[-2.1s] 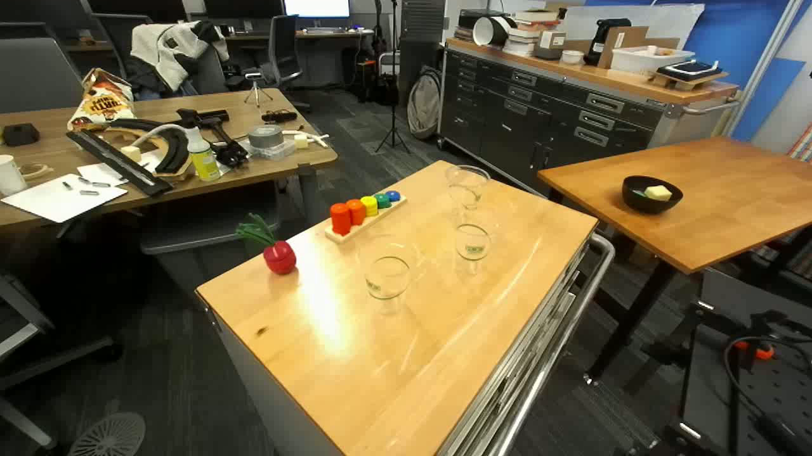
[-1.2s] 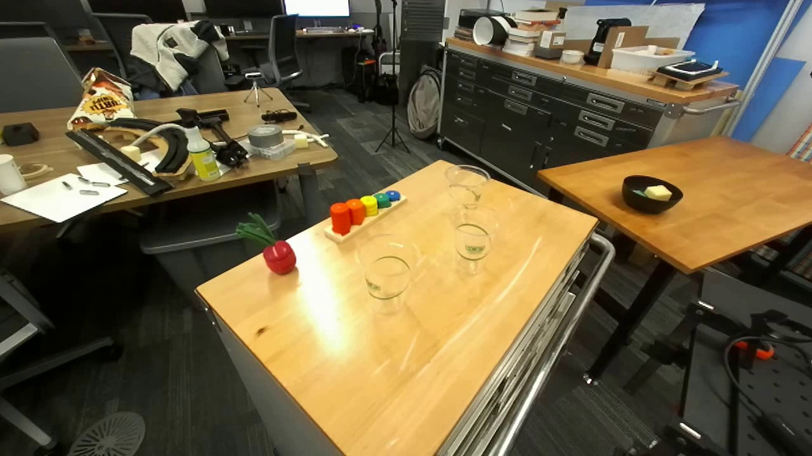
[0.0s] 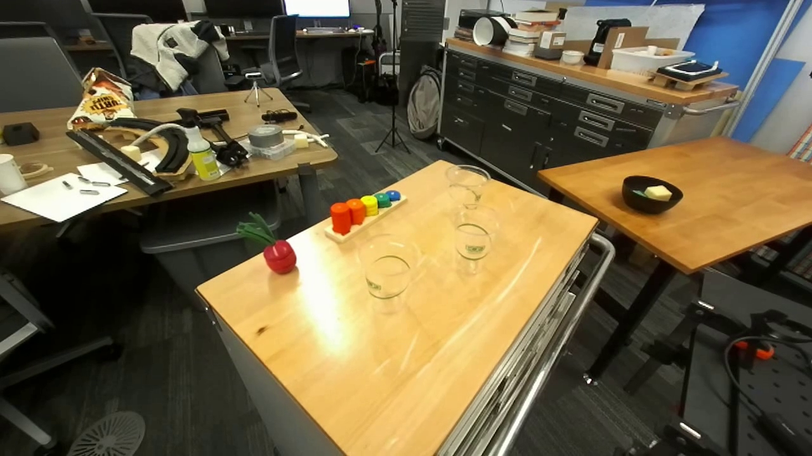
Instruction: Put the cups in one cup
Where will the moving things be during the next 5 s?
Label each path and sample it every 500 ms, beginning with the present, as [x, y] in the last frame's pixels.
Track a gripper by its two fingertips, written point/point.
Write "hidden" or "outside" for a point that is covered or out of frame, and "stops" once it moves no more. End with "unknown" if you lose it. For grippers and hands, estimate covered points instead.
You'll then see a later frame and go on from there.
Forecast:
clear plastic cup: [467, 191] [467, 191] [467, 191] [467, 191] [467, 191] [467, 191] [466, 191] [463, 189] [465, 178] [470, 143] [476, 143]
gripper: [675, 2]/[634, 0] [561, 49]/[519, 48] [513, 109]/[474, 111] [504, 143]/[468, 148] [505, 162]/[470, 168] [505, 177]/[471, 184] [492, 180]/[476, 183] [482, 176]/[479, 177] [482, 168]/[479, 168] [492, 126]/[489, 126] [509, 106]/[506, 105]

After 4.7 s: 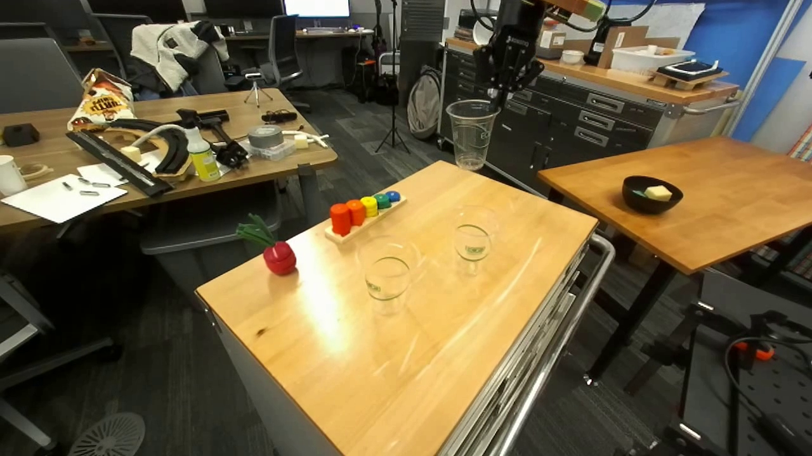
clear plastic cup: [472, 132] [479, 148] [485, 164] [486, 180] [478, 196] [475, 224] [475, 236] stops
gripper: [497, 116]/[494, 116] [518, 110]/[515, 109] [535, 146]/[532, 145] [513, 161]/[510, 161] [505, 182]/[502, 182] [506, 185]/[488, 184] [517, 162]/[476, 160] [496, 143]/[449, 151] [454, 175]/[407, 191] [452, 201]/[407, 222] [449, 214]/[405, 235]

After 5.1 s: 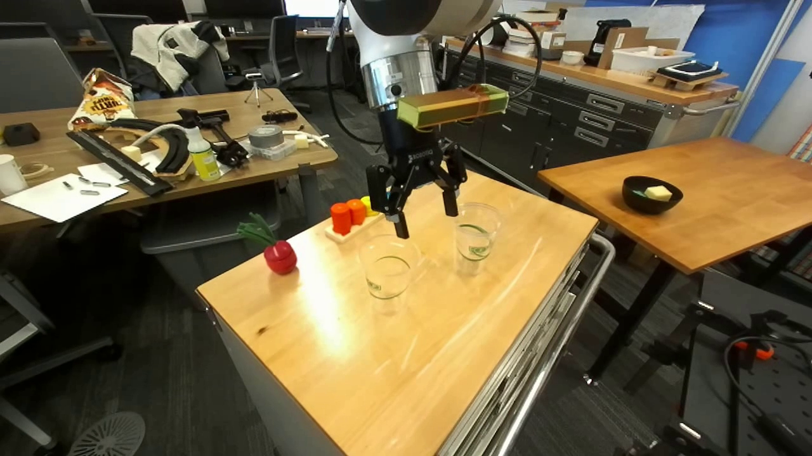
clear plastic cup: [388, 272] [388, 272] [389, 272] [390, 266] [387, 236] [384, 207] [398, 151] [451, 127] [485, 156] [485, 175] [475, 184]
gripper: [450, 217]/[406, 238] [448, 236]/[406, 258] [441, 240]/[398, 260] [438, 261]/[413, 274] [412, 266]/[410, 267] [403, 242]/[401, 243] [422, 155]/[419, 155] [475, 130]/[472, 131] [509, 157]/[506, 157] [509, 178]/[507, 179] [496, 187]/[494, 188]

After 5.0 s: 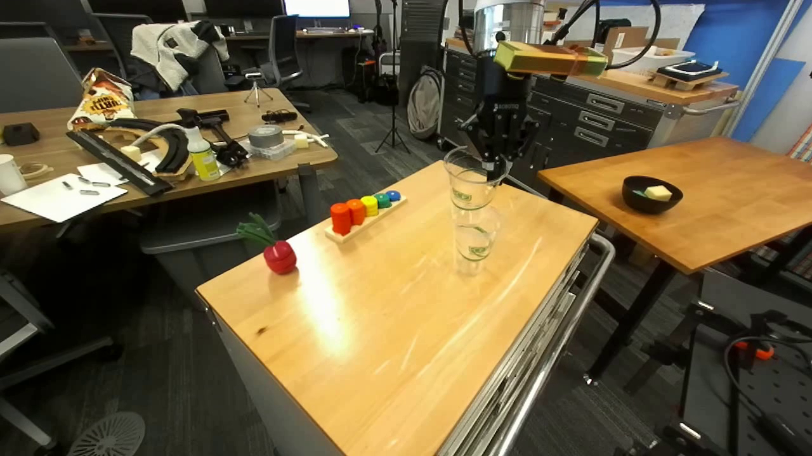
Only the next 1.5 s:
clear plastic cup: [475, 184] [475, 200] [475, 216] [476, 232]
gripper: [496, 187]/[494, 188] [499, 200]/[495, 200] [512, 189]/[482, 194] [548, 127]/[501, 134]

